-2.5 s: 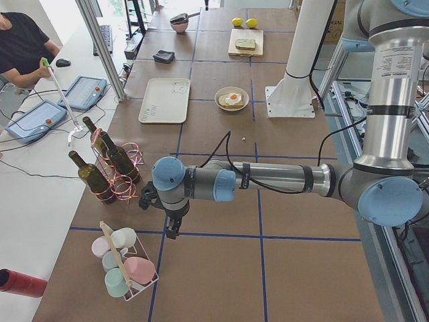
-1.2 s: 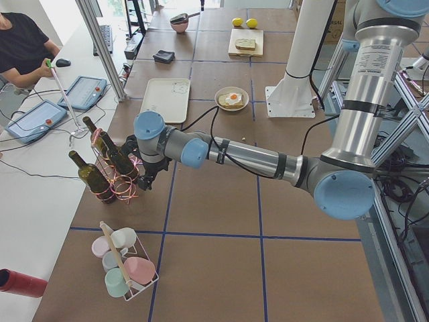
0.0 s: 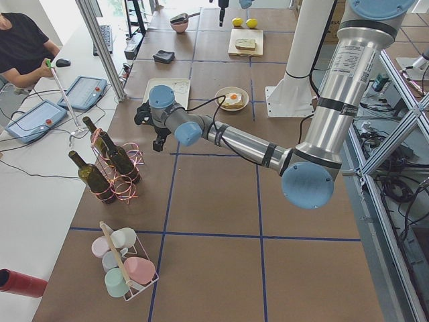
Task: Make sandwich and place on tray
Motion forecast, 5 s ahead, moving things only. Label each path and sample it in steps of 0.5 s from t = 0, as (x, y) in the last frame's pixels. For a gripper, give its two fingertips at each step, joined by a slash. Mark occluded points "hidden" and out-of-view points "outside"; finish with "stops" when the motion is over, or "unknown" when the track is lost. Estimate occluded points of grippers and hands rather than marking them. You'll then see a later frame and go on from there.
plain bread slice: (245, 44) (245, 44) (245, 44) (245, 44) (245, 44) (245, 44) (245, 44) (244, 44) (239, 43) (229, 43) (225, 61)
robot's right gripper: (223, 28)/(224, 25) (237, 37)/(238, 32) (244, 42)/(245, 36) (246, 42)/(247, 36) (247, 41)/(247, 37) (247, 43)/(247, 39) (247, 43)/(247, 41) (246, 42)/(246, 41) (241, 39)/(241, 38) (231, 39)/(231, 39) (222, 54)/(222, 54)

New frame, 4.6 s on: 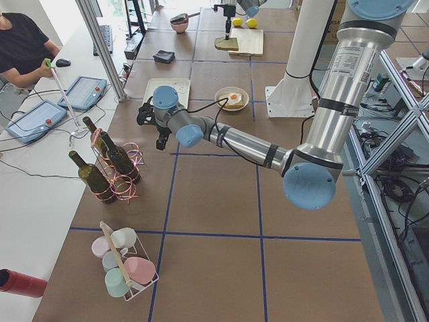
plain bread slice: (227, 44) (225, 68) (229, 83) (232, 93) stops
robot's left gripper: (163, 148)/(170, 130) (163, 148)/(170, 131) (163, 148)/(170, 131) (163, 148)/(170, 131) (163, 148)/(170, 131) (167, 138)/(173, 121) (189, 123)/(192, 107) (209, 119)/(210, 105) (222, 116)/(222, 104) (231, 115)/(230, 106) (233, 114)/(232, 109)
robot's right gripper: (226, 42)/(226, 42) (224, 62)/(224, 62) (232, 84)/(232, 84) (234, 88)/(234, 88) (232, 88)/(232, 87) (225, 81)/(226, 78) (216, 69)/(218, 62) (207, 52)/(207, 44) (202, 40)/(201, 32) (200, 35)/(200, 29) (199, 34)/(199, 27)

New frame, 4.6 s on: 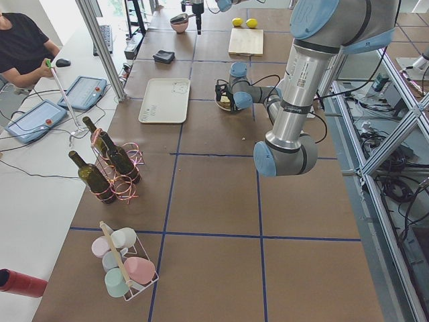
plain bread slice: (232, 95) (232, 95) (226, 90) (220, 85) (208, 83) (187, 85) (166, 87) (160, 90) (160, 94) hidden hidden
round cream plate: (232, 99) (232, 99) (227, 93) (222, 88) (210, 86) (189, 88) (169, 90) (163, 93) (162, 97) stops
bread slice with fried egg: (231, 100) (231, 100) (226, 95) (221, 89) (209, 87) (188, 89) (168, 91) (162, 94) (162, 98) hidden hidden
robot's left gripper: (232, 114)/(232, 107) (233, 114)/(232, 110) (233, 112)/(232, 109) (231, 102)/(231, 102) (215, 96)/(215, 95) (192, 97)/(191, 96) (176, 100)/(175, 99) (173, 104)/(172, 101) (179, 113)/(175, 99) (170, 118)/(171, 103) (158, 133)/(164, 119)
robot's right gripper: (200, 35)/(200, 28) (199, 33)/(199, 26) (200, 33)/(200, 26) (204, 33)/(203, 26) (205, 24)/(203, 17) (205, 13)/(203, 7) (207, 9)/(206, 4) stops

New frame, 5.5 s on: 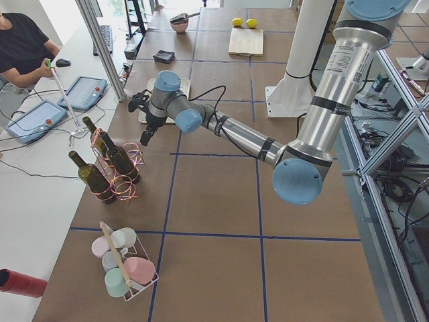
robot's left gripper: (143, 146)/(153, 133) (142, 173)/(156, 159) (152, 204)/(165, 187) (163, 231)/(175, 210) (168, 237)/(179, 214) (170, 238)/(180, 215) (174, 238)/(184, 215) (179, 240)/(188, 217) (183, 241)/(191, 217) (183, 240)/(188, 216) (183, 239)/(186, 215)

